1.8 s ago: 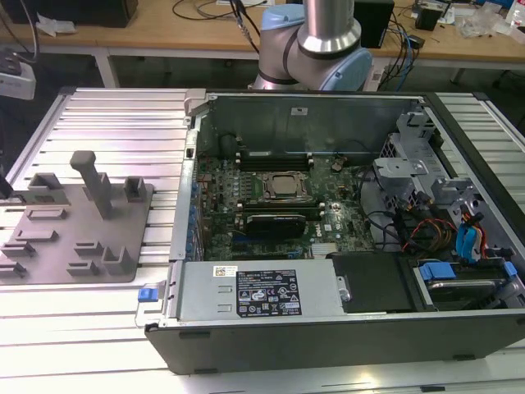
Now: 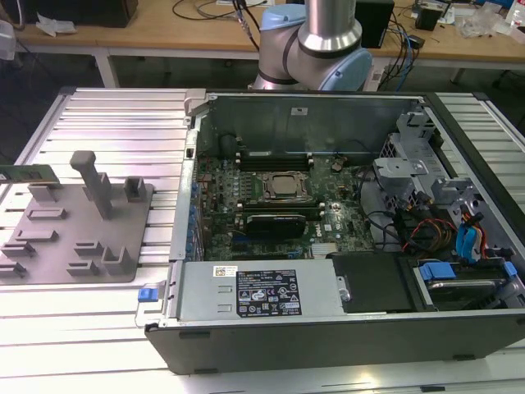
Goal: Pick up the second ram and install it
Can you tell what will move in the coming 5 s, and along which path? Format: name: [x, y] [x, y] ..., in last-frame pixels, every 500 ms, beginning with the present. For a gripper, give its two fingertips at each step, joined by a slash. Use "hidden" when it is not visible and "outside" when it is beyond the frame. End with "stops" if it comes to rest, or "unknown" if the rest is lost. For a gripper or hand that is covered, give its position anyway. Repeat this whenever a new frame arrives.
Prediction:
green RAM stick: [4, 175] [1, 169] [0, 163] [0, 156] [0, 150] [0, 150] [10, 150] [26, 149] [34, 149] [48, 149] [63, 148]
gripper: outside outside outside outside outside outside outside [6, 161]/[6, 161] [13, 159]/[13, 159] [30, 159]/[30, 159] [45, 159]/[45, 159]

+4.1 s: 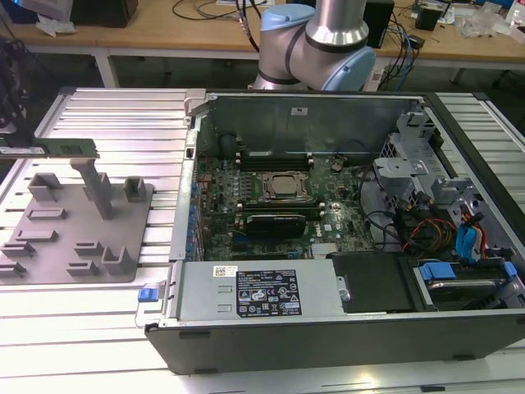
green RAM stick: [36, 149] [50, 149] [67, 148] [88, 148] [106, 148] [122, 148] [141, 148] [168, 148] [199, 148] [233, 148] [256, 149]
gripper: [15, 159]/[15, 159] [33, 159]/[33, 159] [50, 159]/[50, 159] [67, 159]/[67, 159] [87, 159]/[87, 159] [104, 159]/[104, 159] [119, 159]/[119, 159] [145, 159]/[145, 159] [176, 159]/[176, 159] [215, 159]/[215, 159] [243, 159]/[243, 159]

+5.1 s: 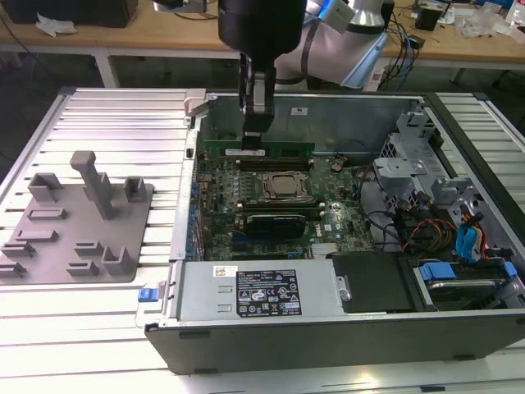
green RAM stick: [259, 149] [267, 152] [275, 156] [283, 162] stops
gripper: [245, 159]/[245, 159] [259, 163]/[259, 163] [260, 165]/[260, 165] [271, 170]/[271, 170] [276, 174]/[276, 174] stops

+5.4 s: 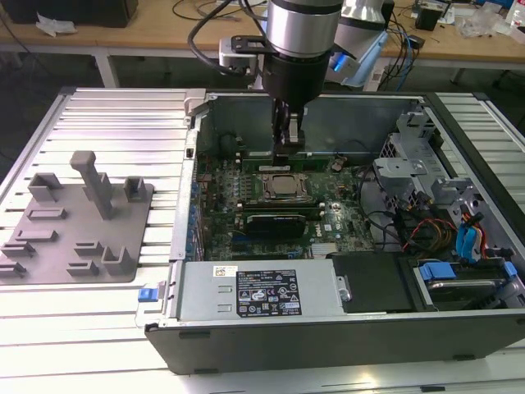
green RAM stick: [285, 166] [285, 171] [284, 173] [284, 177] [283, 181] [282, 186] [281, 191] [281, 195] stops
gripper: [274, 175]/[274, 175] [274, 180]/[274, 180] [273, 183]/[273, 183] [273, 186]/[273, 186] [272, 191]/[272, 191] [271, 194]/[271, 194] [271, 200]/[271, 200] [270, 203]/[270, 203] [270, 207]/[270, 207] stops

